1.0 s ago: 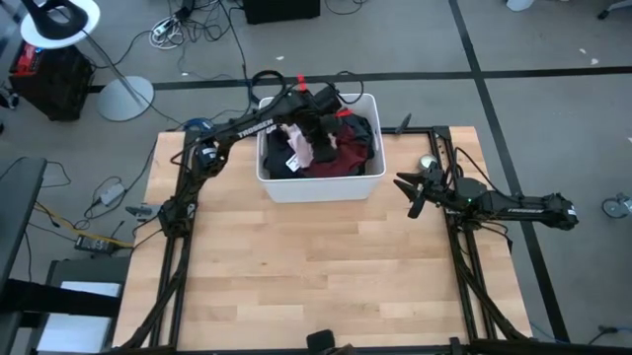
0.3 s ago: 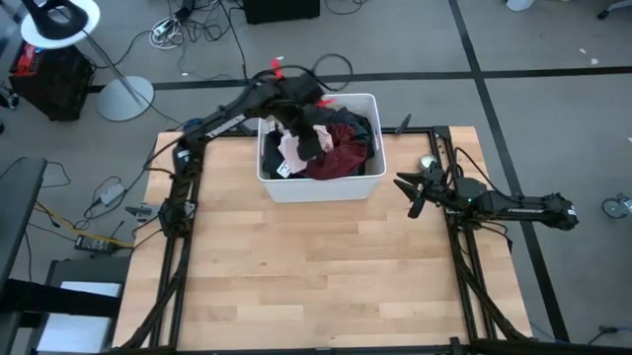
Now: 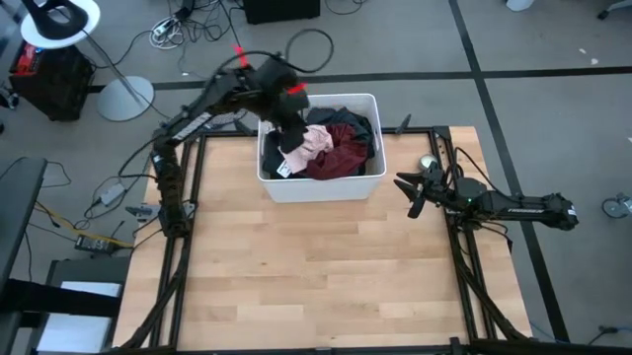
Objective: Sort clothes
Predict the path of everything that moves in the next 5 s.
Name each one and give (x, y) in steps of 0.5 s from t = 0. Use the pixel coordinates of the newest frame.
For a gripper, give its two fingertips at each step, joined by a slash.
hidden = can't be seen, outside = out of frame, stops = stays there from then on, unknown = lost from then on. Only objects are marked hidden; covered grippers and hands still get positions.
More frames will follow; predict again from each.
robot's left gripper: (307, 126)/(308, 131) (297, 142)/(296, 148) (266, 184)/(266, 190) (253, 201)/(252, 207) (256, 206)/(255, 211) (252, 215)/(251, 221) (249, 211)/(248, 217) stops

